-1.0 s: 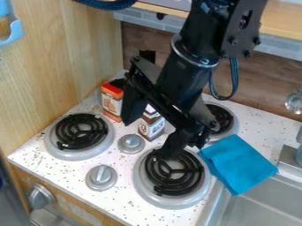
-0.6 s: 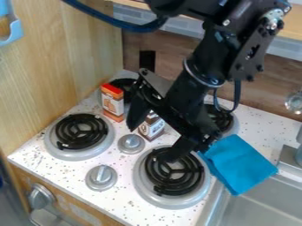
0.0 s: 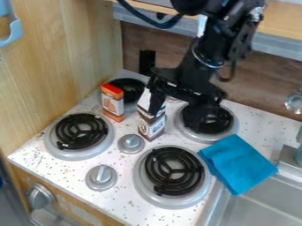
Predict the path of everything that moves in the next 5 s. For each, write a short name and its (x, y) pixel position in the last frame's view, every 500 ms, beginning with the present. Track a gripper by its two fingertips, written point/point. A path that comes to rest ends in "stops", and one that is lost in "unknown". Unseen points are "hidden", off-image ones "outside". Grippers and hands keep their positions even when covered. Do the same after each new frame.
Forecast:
brown and white milk carton: (151, 117) (151, 117) (151, 117) (151, 117) (151, 117) (151, 117) (150, 117) (149, 117) (148, 113) (149, 107) (154, 111)
black robot gripper: (152, 115)/(190, 129) (149, 114)/(186, 114) (151, 111)/(183, 105) (154, 108)/(179, 96) (156, 105)/(176, 87) (143, 108)/(162, 93) (141, 107)/(157, 96) (148, 101)/(156, 95) (149, 96)/(154, 92) (149, 89)/(155, 85) (151, 90)/(158, 86)

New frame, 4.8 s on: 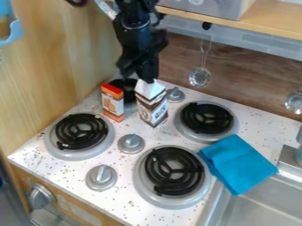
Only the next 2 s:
brown and white milk carton: (151, 103) (159, 126) (168, 165) (172, 187) (171, 197)
black robot gripper: (150, 83)/(155, 79) (155, 104)/(163, 100) (164, 142)/(173, 140) (168, 164)/(178, 163) (169, 175)/(179, 175)

